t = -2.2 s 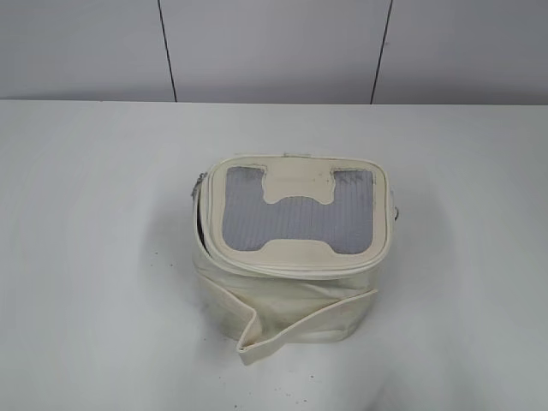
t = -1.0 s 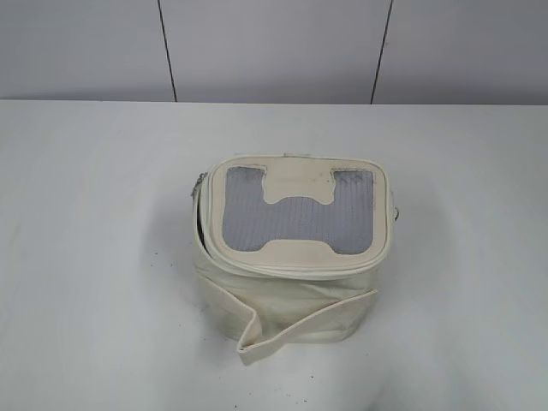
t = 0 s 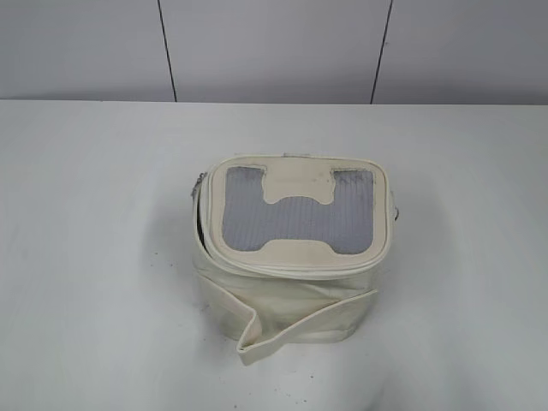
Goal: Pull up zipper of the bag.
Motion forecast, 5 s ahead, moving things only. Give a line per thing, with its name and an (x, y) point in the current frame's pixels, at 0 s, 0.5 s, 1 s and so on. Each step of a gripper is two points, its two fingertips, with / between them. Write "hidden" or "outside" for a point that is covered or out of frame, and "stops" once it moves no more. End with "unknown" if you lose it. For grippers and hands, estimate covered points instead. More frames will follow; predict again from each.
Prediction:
metal ring zipper pull: (198, 185) (198, 185) (198, 185) (198, 185) (198, 185) (197, 186) (194, 190) (189, 189) stops
robot's left gripper: outside outside outside (18, 170)/(34, 170) (81, 154)/(99, 155) (140, 145)/(156, 150) (137, 168)/(151, 178) (144, 183)/(159, 202) (140, 173)/(157, 198) (171, 169)/(191, 194) (182, 188)/(192, 203)
robot's right gripper: outside outside outside (436, 70)/(478, 39) (301, 75)/(322, 58) (255, 138)/(270, 123) (248, 164)/(262, 152) (251, 162)/(253, 160) stops

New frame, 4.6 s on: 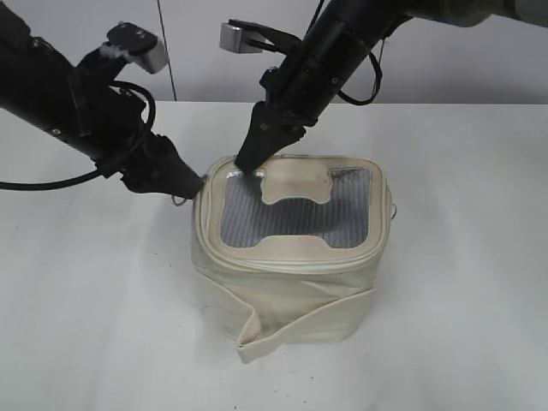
metal ring zipper pull: (185, 190) (185, 190) (186, 189) (177, 204) (189, 247) (288, 276) (312, 288) (310, 295) stops
robot's left gripper: (174, 164)/(196, 188) (184, 191)/(190, 200) (177, 204)/(177, 204) (160, 215)/(160, 215) (166, 264)/(166, 264) (275, 313)/(275, 314) (325, 314)/(325, 314) (251, 264)/(276, 308) (205, 138)/(237, 165) (250, 106)/(276, 131) (313, 128)/(334, 148)
robot's right gripper: (251, 162)/(252, 161) (251, 162)/(252, 161) (251, 162)/(252, 161) (250, 160)/(252, 159) (250, 148)/(251, 148) (249, 148)/(250, 148) (249, 149)/(250, 148) (258, 137)/(280, 131) (323, 84)/(349, 76) (423, 117)/(452, 112) (452, 208)/(482, 201)

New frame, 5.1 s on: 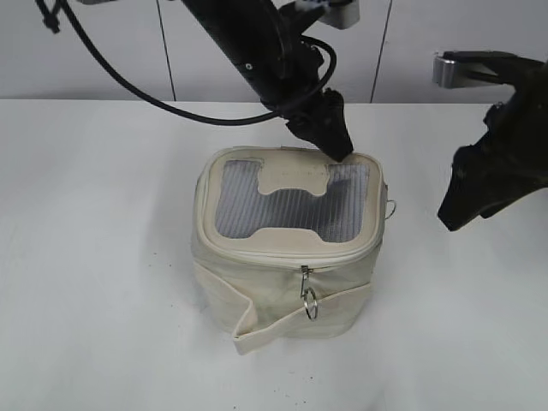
metal ring zipper pull: (390, 206) (384, 210) (384, 210) (384, 210) (386, 211) (393, 213) (396, 221) (400, 233) (389, 280) hidden hidden
robot's left gripper: (325, 135)/(346, 155) (337, 174)/(345, 181) (338, 177)/(341, 179) stops
robot's right gripper: (454, 222)/(485, 213) (446, 230)/(477, 222) (413, 247)/(438, 233) (388, 241)/(410, 226) (377, 224)/(380, 222) (399, 232)/(399, 231) (415, 238)/(415, 238) (416, 257)/(416, 257) (423, 324)/(424, 324) (261, 357)/(261, 357) (294, 306)/(294, 306)

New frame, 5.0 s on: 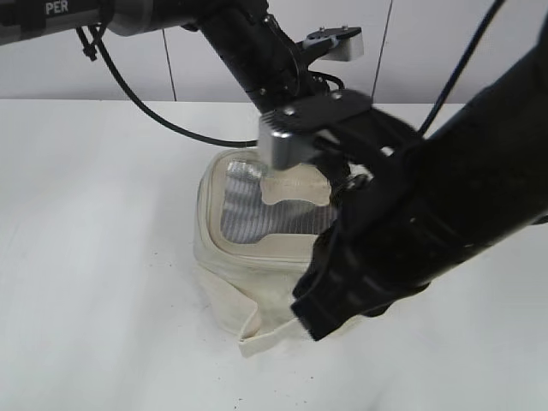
metal ring zipper pull: hidden (354, 290) (353, 291) (349, 292) (345, 293) (346, 293) (349, 292) (345, 293) (345, 293) (343, 292) (339, 292)
robot's right gripper: (306, 297)/(306, 297) (454, 326)/(471, 311) (401, 364)/(431, 335) (386, 321)/(418, 300) (451, 231)/(487, 231) (424, 237)/(448, 240) (419, 292)/(442, 276) (389, 319)/(409, 288) (361, 311)/(378, 283) (338, 306)/(348, 289) (338, 300)/(347, 288)

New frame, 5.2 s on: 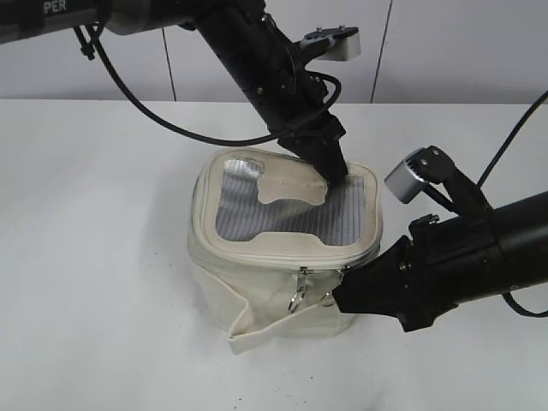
metal ring zipper pull: (299, 292) (299, 292) (299, 292) (299, 292) (298, 291) (298, 291) (299, 294) (299, 299) (283, 300) (276, 300) (281, 299)
metal ring zipper pull: (337, 292) (343, 292) (342, 292) (341, 291) (340, 290) (337, 296) (339, 308) (328, 321) (305, 321) (296, 316) (297, 306)
robot's left gripper: (336, 177)/(338, 178) (336, 177)/(338, 178) (336, 177)/(338, 178) (336, 177)/(338, 178) (335, 177)/(337, 178) (336, 176)/(338, 178) (336, 177)/(338, 178) (335, 180)/(338, 181) (334, 182)/(336, 183) (336, 181)/(338, 181) (327, 165)/(343, 172)
robot's right gripper: (340, 292)/(346, 284) (347, 316)/(347, 316) (364, 331)/(371, 318) (353, 312)/(369, 286) (337, 308)/(349, 285) (333, 298)/(339, 286) (343, 305)/(343, 305) (335, 324)/(335, 324) (297, 319)/(297, 319) (285, 336)/(310, 310) (301, 309)/(343, 283)

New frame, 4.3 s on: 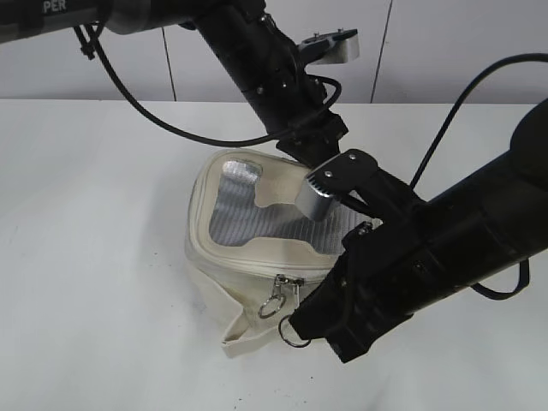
metal ring zipper pull: (274, 300) (279, 299) (284, 299) stops
metal ring zipper pull: (295, 320) (296, 310) (297, 300) stops
robot's left gripper: (334, 181)/(337, 182) (332, 176)/(343, 180) (320, 128)/(337, 136) (253, 72)/(272, 82) outside outside outside stops
robot's right gripper: (297, 321)/(300, 317) (282, 325)/(322, 298) (348, 274)/(393, 246) (467, 198)/(524, 176) outside outside outside stops

